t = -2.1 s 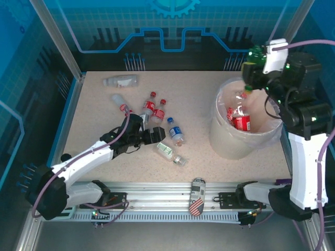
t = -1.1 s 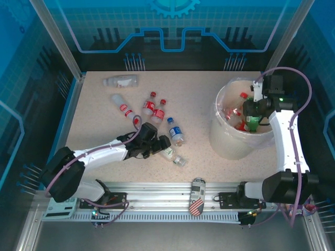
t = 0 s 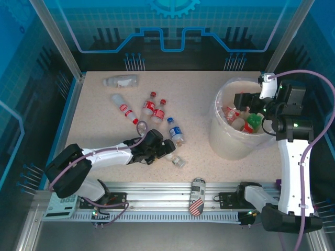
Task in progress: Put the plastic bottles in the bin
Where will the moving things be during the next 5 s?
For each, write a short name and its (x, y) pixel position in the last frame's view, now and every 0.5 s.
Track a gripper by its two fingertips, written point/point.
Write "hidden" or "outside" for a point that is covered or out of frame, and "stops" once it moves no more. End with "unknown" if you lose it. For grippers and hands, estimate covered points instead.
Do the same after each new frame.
clear bottle with white and green label: (171, 155) (168, 158) (168, 157) (164, 137) (168, 125) (167, 123) (165, 121) (173, 111) (205, 76) (248, 85) hidden
robot's left gripper: (157, 157)/(172, 149) (160, 156)/(173, 148) (161, 153)/(171, 148) (160, 129)/(170, 131) (166, 118)/(175, 126) (167, 116)/(176, 125) (168, 114)/(177, 123) (165, 111)/(179, 125) (156, 120)/(172, 126) (161, 126)/(178, 125) (163, 134)/(180, 134)
robot's right gripper: (237, 96)/(255, 95) (229, 98)/(246, 96) (225, 98)/(242, 96) (208, 105)/(222, 99) (174, 114)/(186, 107) (167, 116)/(178, 111) (168, 116)/(175, 112) (170, 110)/(177, 107) (202, 74)/(212, 68) (255, 77)/(270, 75) (241, 106)/(253, 106)

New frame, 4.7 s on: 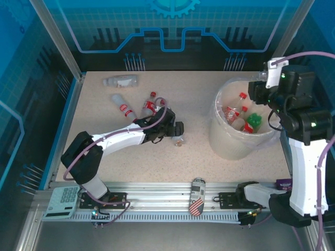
clear bottle with white and green label: (260, 89) hidden hidden hidden hidden (259, 121) (259, 121) hidden hidden hidden hidden
blue-label Pepsi bottle: (175, 132) (175, 132) (174, 132) (174, 132) hidden hidden hidden (167, 147) (163, 146) (159, 144) (159, 143)
white bin with plastic liner: (244, 119) (242, 117) (240, 116) stops
robot's left gripper: (162, 129)/(180, 128) (163, 135)/(179, 134) (164, 135)/(180, 134) (164, 136)/(180, 135) (164, 138)/(182, 138) (165, 138)/(182, 138) (167, 137)/(179, 138) (166, 125)/(178, 127) (155, 133)/(171, 135) (144, 149)/(162, 150) (146, 150)/(163, 152)
robot's right gripper: (254, 84)/(269, 82) (237, 111)/(248, 111) (230, 116)/(240, 116) (228, 114)/(242, 114) (233, 102)/(253, 101) (229, 101)/(249, 99) (228, 101)/(248, 98) (204, 99)/(220, 93) (201, 98)/(218, 92) (202, 99)/(219, 92) (202, 101)/(220, 95)

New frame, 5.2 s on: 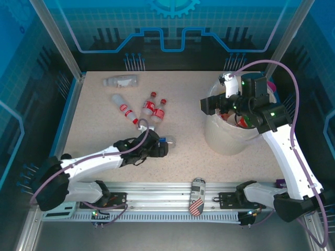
blue-label Pepsi bottle: (160, 142) (159, 143) (157, 147) (157, 152) (158, 155) (161, 144) (169, 122) (175, 113) (184, 100) (215, 84) (247, 84)
robot's left gripper: (146, 146)/(164, 147) (153, 132)/(167, 143) (158, 137)/(170, 148) (157, 147)/(168, 156) (151, 155)/(163, 161) (152, 149)/(162, 154) (163, 119)/(173, 123) (174, 116)/(182, 121) (172, 114)/(185, 122) (154, 117)/(171, 122) (149, 125)/(166, 127)
robot's right gripper: (202, 101)/(220, 95) (202, 102)/(220, 96) (204, 104)/(222, 98) (203, 105)/(221, 99) (203, 105)/(221, 99) (202, 105)/(220, 99) (188, 110)/(202, 101) (174, 108)/(184, 102) (174, 106)/(181, 102) (224, 69)/(236, 66) (243, 83)/(256, 83)

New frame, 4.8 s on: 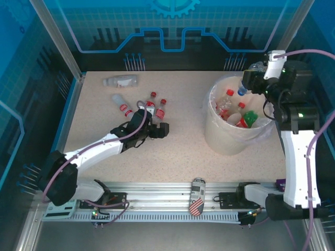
blue-label Pepsi bottle: (251, 78) (242, 92) (234, 106) (232, 109) (232, 111) stops
red-label cola bottle: (157, 119) (157, 119) (157, 119) (157, 119) (157, 119) (157, 119) (157, 119) (157, 119) (160, 119) (164, 113) (169, 107)
robot's left gripper: (148, 125)/(166, 127) (149, 125)/(166, 126) (149, 125)/(167, 127) (150, 126)/(167, 127) (149, 126)/(167, 127) (138, 123)/(156, 122) (139, 123)/(155, 124) (146, 125)/(161, 128) (150, 129)/(161, 132) (160, 122)/(168, 125) (161, 120)/(169, 122)
robot's right gripper: (247, 72)/(262, 72) (240, 87)/(252, 87) (235, 92)/(247, 92) (233, 98)/(244, 100) (234, 96)/(247, 98) (237, 89)/(255, 90) (230, 95)/(246, 95) (231, 95)/(247, 95) (230, 95)/(247, 95) (231, 94)/(248, 94) (205, 91)/(220, 87)

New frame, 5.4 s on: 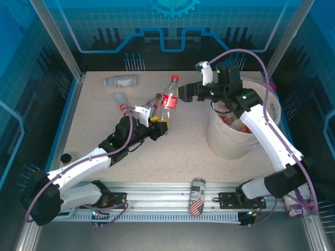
red-label cola bottle: (169, 105) (169, 104) (173, 90) (240, 74) (251, 90) (247, 106) (247, 107) (247, 108) (244, 105) (241, 99) (242, 100)
robot's left gripper: (162, 119)/(168, 121) (163, 117)/(170, 120) (157, 116)/(172, 122) (142, 116)/(159, 116) (144, 118)/(160, 118) (144, 119)/(161, 118) (144, 119)/(161, 119) (145, 119)/(162, 118) (147, 118)/(163, 117) (147, 117)/(163, 117) (142, 111)/(159, 111)
robot's right gripper: (178, 91)/(192, 87) (166, 94)/(175, 92) (169, 85)/(176, 83) (241, 58)/(256, 55) (249, 80)/(263, 78) (243, 92)/(256, 91) (244, 91)/(256, 90) (240, 93)/(251, 89) (236, 97)/(251, 90) (243, 89)/(265, 83) (235, 95)/(247, 94)

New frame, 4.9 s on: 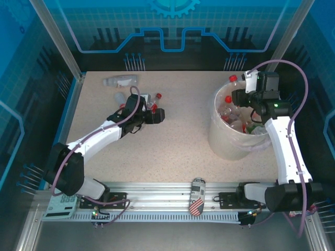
red-label cola bottle: (149, 111) (149, 111) (149, 112) (151, 111) (154, 101) (165, 104) (168, 99) (168, 99) hidden hidden hidden
robot's left gripper: (145, 114)/(161, 114) (141, 111)/(157, 113) (140, 116)/(154, 119) (142, 119)/(152, 121) (145, 110)/(155, 112) (161, 116)/(167, 118) (165, 113)/(171, 115) (164, 112)/(172, 116) (143, 110)/(159, 111) (123, 126)/(139, 121) (123, 127)/(138, 121)
robot's right gripper: (236, 94)/(248, 92) (237, 93)/(254, 90) (237, 98)/(255, 95) (236, 99)/(254, 97) (230, 93)/(247, 91) (185, 91)/(200, 86) (167, 95)/(180, 91) (166, 94)/(173, 92) (182, 68)/(191, 64) (264, 60)/(279, 59) (254, 89)/(265, 87)

